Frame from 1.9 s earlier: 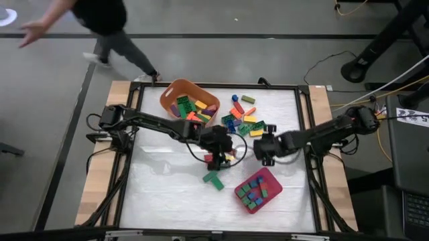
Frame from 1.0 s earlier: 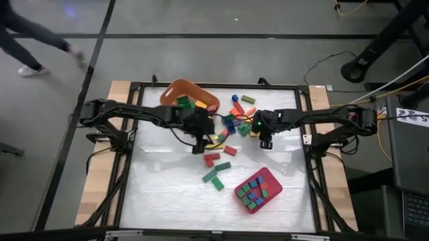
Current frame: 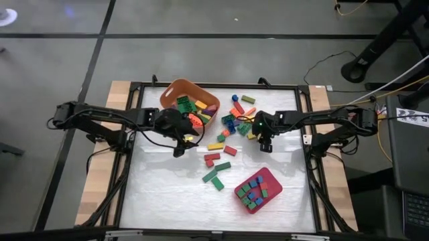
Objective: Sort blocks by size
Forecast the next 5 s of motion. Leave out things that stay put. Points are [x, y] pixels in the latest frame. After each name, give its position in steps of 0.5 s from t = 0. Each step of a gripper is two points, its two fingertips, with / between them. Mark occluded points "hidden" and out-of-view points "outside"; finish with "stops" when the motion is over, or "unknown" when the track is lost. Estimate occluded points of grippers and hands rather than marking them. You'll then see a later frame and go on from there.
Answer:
long yellow block: [254, 135] [253, 134] [253, 134] [252, 134] [230, 125] [209, 114] [205, 114] stops
robot's left gripper: [199, 136]/[198, 145] [200, 136]/[199, 145] [200, 136]/[199, 145] [201, 134]/[200, 143] [198, 130]/[198, 140] [198, 131]/[198, 140] [200, 136]/[199, 145] [211, 156]/[208, 164] [214, 163]/[209, 170] [213, 160]/[208, 167] [211, 163]/[208, 167]
robot's right gripper: [257, 141]/[257, 136] [254, 138]/[254, 132] [255, 137]/[256, 131] [253, 139]/[254, 135] [233, 131]/[233, 126] [205, 109]/[206, 103] [201, 104]/[203, 98] [217, 99]/[219, 92] [235, 112]/[235, 106] [236, 117]/[236, 111] [238, 119]/[238, 113]

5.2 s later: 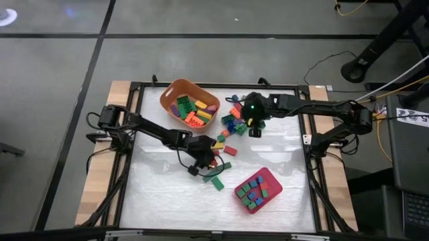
small red cube: [213, 163] [241, 172] [246, 178] [252, 183] stops
long green block: [217, 183] [217, 183] hidden hidden hidden hidden hidden hidden hidden [202, 102] [201, 103]
robot's left gripper: [214, 162]/[212, 167] [242, 171]/[240, 177] [255, 187]/[252, 195] [239, 183]/[235, 193] [223, 179]/[218, 188] [222, 179]/[217, 187] [222, 177]/[219, 181] [228, 145]/[226, 150] [202, 99]/[204, 106] stops
robot's right gripper: [244, 123]/[244, 117] [251, 126]/[251, 121] [251, 127]/[252, 121] [251, 127]/[252, 121] [251, 127]/[252, 121] [251, 127]/[252, 121] [259, 123]/[259, 117] [259, 121]/[260, 115] [258, 117]/[259, 112] [258, 122]/[258, 113] [259, 128]/[258, 119]

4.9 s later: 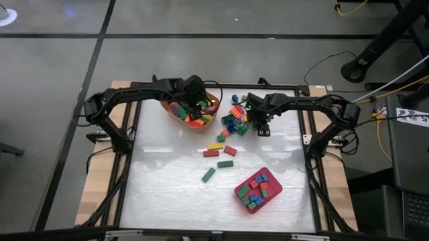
green studded brick: [259, 125] [257, 125] [240, 113] [223, 100] [204, 99] [195, 106] stops
long red block: [211, 153] [211, 153] [211, 153] [211, 153] [211, 153] [211, 153] [211, 153] [212, 154] [213, 156] [210, 149] [201, 131]
robot's left gripper: [199, 99]/[201, 107] [199, 99]/[201, 107] [196, 98]/[198, 107] [193, 111]/[194, 120] [196, 130]/[197, 139] [207, 143]/[207, 152] [207, 150]/[207, 158] [207, 152]/[207, 160] [208, 154]/[208, 157] [210, 151]/[209, 155] [195, 129]/[195, 133]
robot's right gripper: [258, 128]/[258, 118] [259, 130]/[259, 123] [261, 124]/[261, 119] [225, 103]/[225, 97] [207, 102]/[207, 95] [213, 103]/[213, 93] [234, 102]/[233, 92] [251, 110]/[250, 100] [258, 111]/[258, 101] [250, 123]/[250, 113] [253, 124]/[253, 112]

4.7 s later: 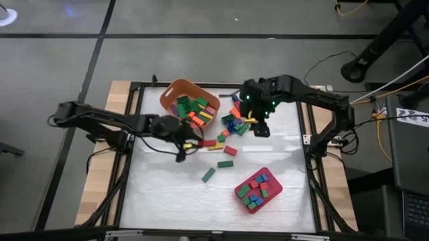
long red block: [207, 143] [197, 124] [188, 109] [186, 114] [186, 116] hidden hidden [182, 118] stops
long red block: [230, 151] [230, 151] [230, 151] [230, 151] [230, 151] [229, 151] [220, 140] [208, 121] [199, 115] [195, 118] [195, 118]
robot's left gripper: [203, 143]/[203, 147] [190, 119]/[191, 123] [186, 106]/[188, 111] [184, 104]/[188, 112] [184, 105]/[187, 113] [187, 109]/[190, 117] [191, 120]/[193, 128] [193, 133]/[194, 142] [198, 151]/[199, 160] [207, 167]/[207, 176] [209, 168]/[211, 177]
robot's right gripper: [249, 130]/[248, 119] [249, 128]/[250, 117] [235, 144]/[237, 136] [230, 153]/[234, 143] [230, 155]/[234, 146] [231, 154]/[233, 149] [219, 148]/[220, 141] [208, 118]/[210, 111] [206, 113]/[208, 106] [210, 105]/[213, 98] [222, 107]/[224, 100]

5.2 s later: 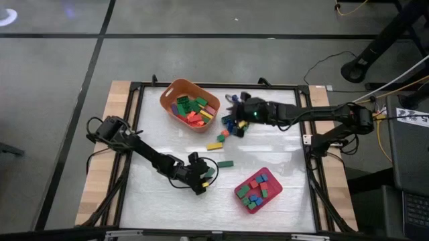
long green block: [208, 175] [208, 174] [207, 155] [201, 119] [195, 103] [196, 104] [197, 106] stops
long green block: [225, 164] [225, 164] [225, 164] [225, 164] [225, 164] [225, 164] [225, 164] [226, 165] [219, 147] [209, 118] [205, 115]
robot's left gripper: [210, 169]/[212, 177] [209, 169]/[210, 174] [213, 159]/[213, 163] [203, 114]/[205, 118] [193, 91]/[199, 97] [197, 97]/[202, 104] [196, 101]/[200, 108] [196, 101]/[200, 108] [196, 101]/[200, 108] [193, 99]/[198, 106] [203, 129]/[205, 138]
robot's right gripper: [225, 117]/[226, 109] [232, 150]/[231, 143] [232, 164]/[231, 157] [228, 167]/[228, 160] [228, 168]/[228, 161] [225, 167]/[225, 160] [226, 168]/[225, 161] [227, 168]/[226, 164] [225, 162]/[225, 158] [211, 117]/[212, 113] [208, 109]/[210, 102]

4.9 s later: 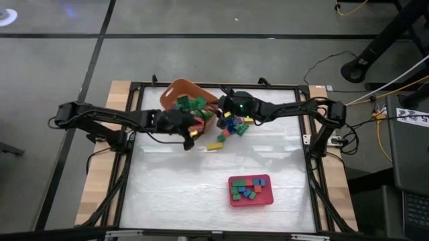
long yellow block: [215, 146] [215, 146] [215, 146] [216, 148] [212, 129] [208, 109] [195, 97] hidden hidden hidden hidden
robot's left gripper: [202, 124]/[204, 132] [210, 143]/[211, 152] [211, 144]/[212, 151] [212, 149]/[212, 153] [216, 146]/[216, 150] [205, 110]/[207, 115] [190, 98]/[193, 102] [187, 99]/[192, 106] [186, 100]/[192, 106] [187, 101]/[193, 108] [189, 103]/[194, 110]
robot's right gripper: [208, 109]/[210, 103] [221, 111]/[223, 104] [247, 124]/[249, 117] [254, 123]/[255, 117] [252, 123]/[253, 117] [252, 121]/[254, 115] [251, 120]/[252, 114] [252, 119]/[253, 113] [251, 119]/[252, 113] [250, 119]/[250, 113] [249, 122]/[250, 116]

